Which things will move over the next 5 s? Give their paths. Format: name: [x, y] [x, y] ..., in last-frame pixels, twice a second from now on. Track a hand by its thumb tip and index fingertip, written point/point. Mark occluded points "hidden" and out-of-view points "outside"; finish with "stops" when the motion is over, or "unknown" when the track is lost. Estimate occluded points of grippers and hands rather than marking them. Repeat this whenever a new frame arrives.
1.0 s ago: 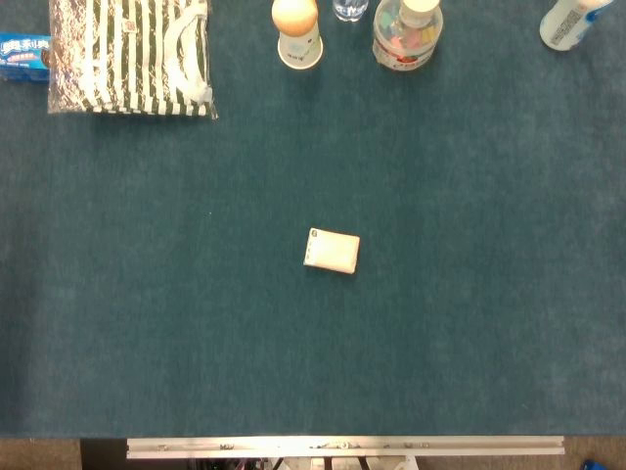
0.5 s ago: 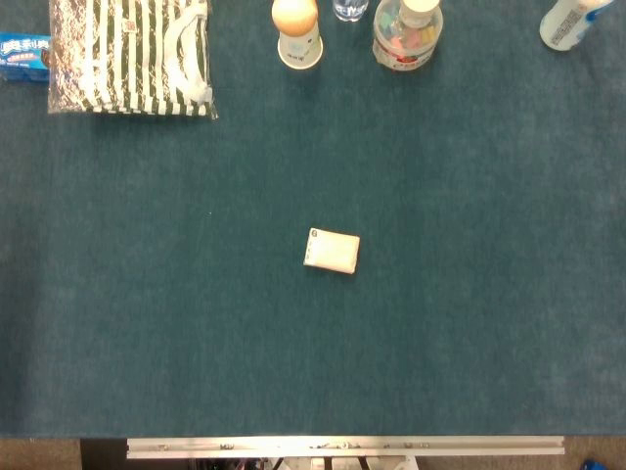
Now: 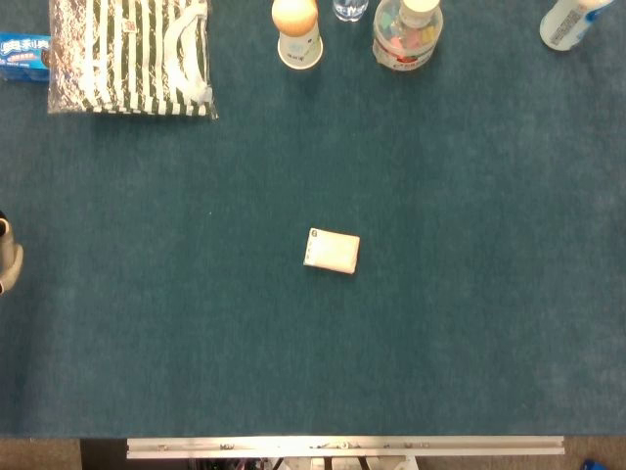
five-fingered robot hand: [20, 248]/[8, 262] [41, 251]/[29, 264] [86, 277]/[73, 289] [112, 294]/[118, 237] [171, 298]/[189, 247] [217, 271]/[232, 252] [234, 266]/[247, 251] [264, 264]/[280, 249] [279, 262]/[301, 242] [291, 273]/[315, 252] [295, 283]/[319, 261]

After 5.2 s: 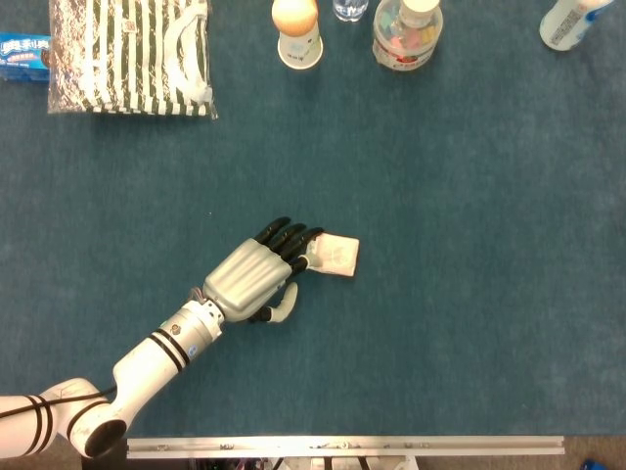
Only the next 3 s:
five-fingered robot hand: [294, 285]/[318, 263] [291, 286]/[315, 265] [299, 282]/[327, 262] [224, 264]/[250, 244] [118, 257]/[134, 246] [60, 248]/[69, 249] outside

